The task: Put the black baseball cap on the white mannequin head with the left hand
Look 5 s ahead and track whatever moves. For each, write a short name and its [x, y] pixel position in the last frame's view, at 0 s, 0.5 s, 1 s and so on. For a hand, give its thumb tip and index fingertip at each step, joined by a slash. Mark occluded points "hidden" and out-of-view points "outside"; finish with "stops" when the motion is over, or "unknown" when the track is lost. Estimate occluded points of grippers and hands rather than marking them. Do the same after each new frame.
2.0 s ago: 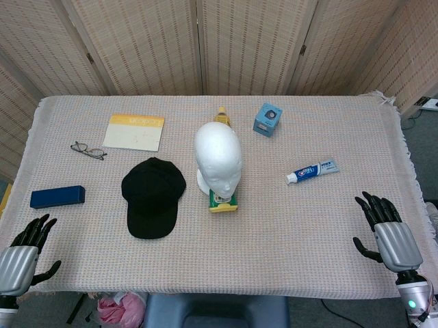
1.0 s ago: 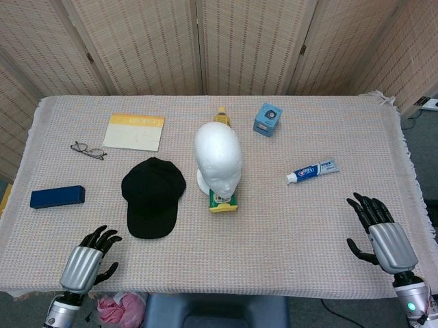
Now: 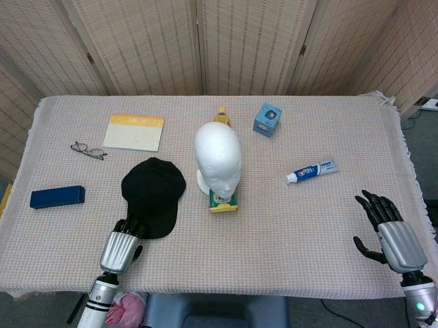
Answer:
black baseball cap: [153, 196] [153, 196] [154, 195] [154, 195] [154, 195] [153, 195] [149, 190] [138, 182] [120, 173] [102, 160] [107, 141]
left robot hand: [142, 246]/[146, 225] [146, 239]/[149, 220] [150, 236]/[152, 218] [149, 234]/[151, 217] [149, 233]/[150, 217] [147, 231]/[149, 217] [140, 227]/[141, 214] [126, 218]/[124, 206] [107, 207]/[105, 195] [90, 195]/[86, 184] [92, 178]/[89, 166]
right robot hand: [355, 237]/[356, 197] [357, 236]/[359, 195] [361, 235]/[363, 194] [361, 235]/[363, 194] [361, 235]/[364, 194] [362, 236]/[364, 195] [359, 237]/[361, 196] [358, 237]/[360, 196] stops

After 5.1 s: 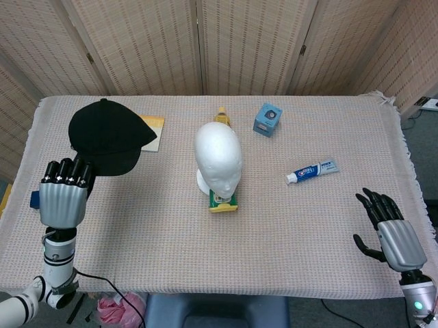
black baseball cap: [109, 137] [118, 113] [155, 102] [179, 99] [198, 110] [213, 125] [218, 144] [219, 155] stops
left robot hand: [94, 174]/[91, 163] [103, 151]/[98, 137] [136, 137]/[137, 121] [160, 131]/[166, 114] [187, 142]/[193, 126] [207, 162]/[214, 148] [216, 186]/[223, 175] [218, 199]/[224, 188] [216, 197]/[222, 185] [213, 194]/[219, 179] [196, 193]/[201, 174]
right robot hand: [355, 235]/[356, 195] [356, 232]/[359, 191] [365, 227]/[371, 186] [368, 225]/[374, 184] [367, 227]/[373, 186] [368, 229]/[372, 187] [368, 232]/[373, 189] [369, 233]/[374, 190] stops

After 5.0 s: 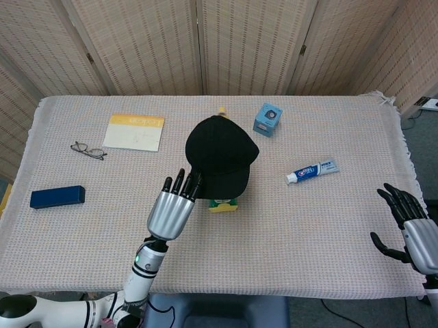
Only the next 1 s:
left robot hand: [196, 193]/[201, 174] [136, 196]/[134, 163] [83, 238]/[76, 197]
right robot hand: [372, 233]/[378, 190] [367, 234]/[371, 191] [353, 235]/[353, 195]

